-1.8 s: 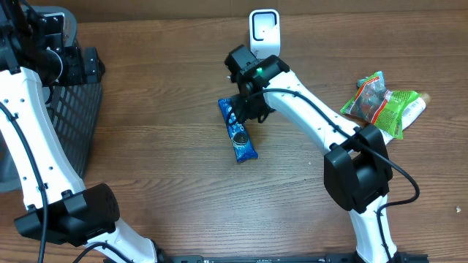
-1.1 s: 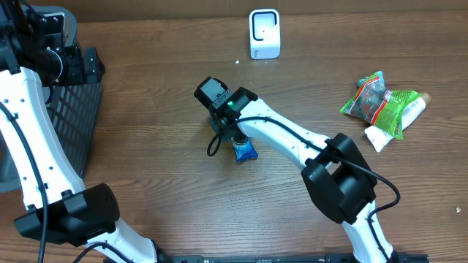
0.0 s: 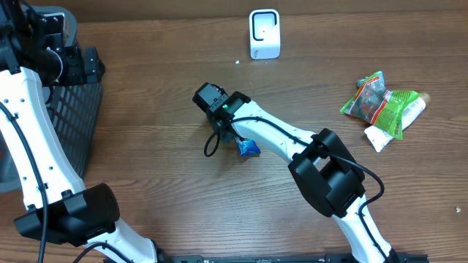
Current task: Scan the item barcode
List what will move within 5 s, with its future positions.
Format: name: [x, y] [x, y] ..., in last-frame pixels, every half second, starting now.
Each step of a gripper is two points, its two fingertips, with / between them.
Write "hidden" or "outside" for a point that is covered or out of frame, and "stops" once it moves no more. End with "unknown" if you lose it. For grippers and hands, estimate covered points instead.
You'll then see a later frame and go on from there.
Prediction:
blue cookie packet: [238, 127] [227, 136] [246, 121] [252, 123] [266, 110] [265, 111] [269, 108] [271, 106] [272, 107] [269, 109] [253, 120]
robot's right gripper: [235, 126]/[236, 126] [224, 129]/[224, 129] [241, 117]/[241, 117] [249, 121]/[253, 121] [279, 83]/[288, 83] [254, 119]/[260, 118] [273, 128]/[275, 127] [273, 100]/[288, 95] [250, 90]/[265, 82] [257, 104]/[263, 100] [239, 114]/[242, 113]

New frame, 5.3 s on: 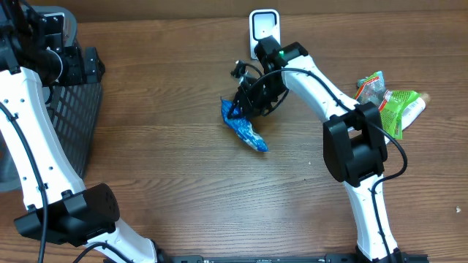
blue cookie packet: [243, 126] [243, 136] [255, 125] [258, 124] [256, 125] [254, 126] [210, 123] [231, 133] stops
robot's right gripper: [230, 119]/[232, 119] [235, 123]/[246, 123] [256, 107]/[272, 102] [258, 100]/[271, 98] [240, 133]/[255, 132] [251, 134]/[252, 134] [213, 132]/[213, 132] [257, 126]/[266, 127] [241, 120]/[241, 120] [236, 139]/[236, 139] [250, 126]/[250, 126]

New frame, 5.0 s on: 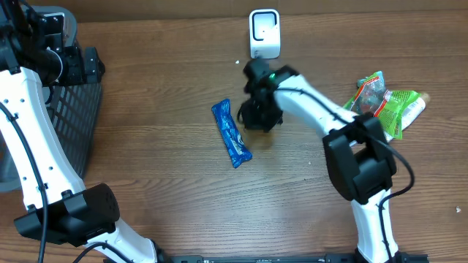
blue cookie packet: [231, 133] [231, 133] [236, 119] [240, 107] [239, 108] [244, 116] [249, 123] [249, 123] [248, 124] [246, 126] [258, 113]
robot's right gripper: [250, 126]/[250, 126] [223, 156]/[223, 156] [268, 121]/[268, 121] [253, 93]/[254, 93] [212, 101]/[214, 100] [226, 122]/[230, 122] [254, 100]/[260, 100] [260, 114]/[271, 118] [252, 118]/[261, 122] [249, 123]/[252, 125] [253, 118]/[253, 118]

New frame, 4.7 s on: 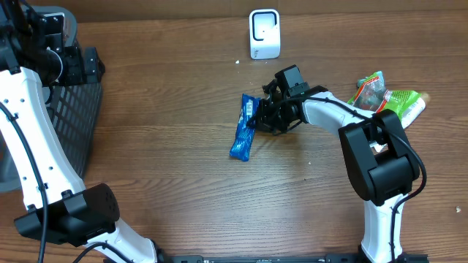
blue cookie packet: [246, 127] [266, 103] [282, 91] [272, 102] [263, 126] [263, 126] [261, 126] [257, 127] [254, 127] hidden hidden
robot's right gripper: [249, 126]/[249, 126] [259, 103]/[259, 103] [277, 96]/[277, 96] [266, 107]/[266, 107] [251, 122]/[270, 120] [273, 99]/[281, 101] [259, 107]/[269, 113] [254, 104]/[262, 110] [248, 125]/[257, 126] [255, 121]/[255, 121] [279, 53]/[279, 53]

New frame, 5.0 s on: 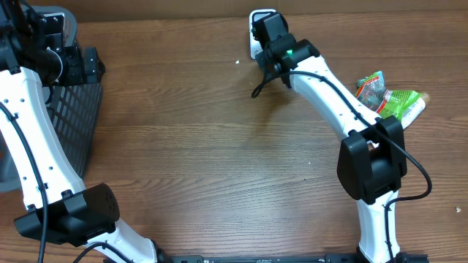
blue cookie packet: hidden hidden hidden [275, 13] [275, 15] [275, 18] [313, 48] [365, 82] [406, 110] stops
robot's right gripper: [279, 53]/[279, 53] outside outside [279, 5]/[279, 5] [281, 5]/[281, 5] [276, 10]/[276, 10] [287, 43]/[287, 43] [388, 78]/[388, 78] [389, 100]/[413, 115] [393, 55]/[430, 65] [361, 105]/[396, 113]

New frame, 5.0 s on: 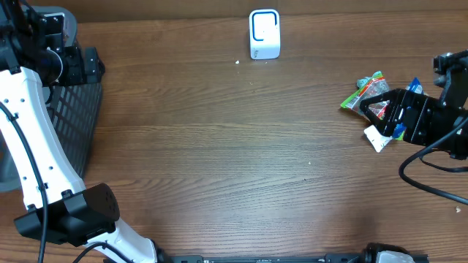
robot's left gripper: [60, 75]/[102, 69] [59, 75]/[102, 69] [59, 75]/[102, 69] [60, 75]/[102, 69] [59, 75]/[102, 69] [59, 75]/[102, 69] [59, 76]/[102, 69] [59, 76]/[102, 69] [60, 75]/[102, 69] [95, 61]/[140, 65] [132, 132]/[173, 136]
robot's right gripper: [361, 105]/[396, 113] [360, 103]/[395, 112] [361, 112]/[397, 118] [358, 133]/[396, 133] [346, 104]/[396, 74] [319, 157]/[357, 133] [317, 167]/[353, 144] stops

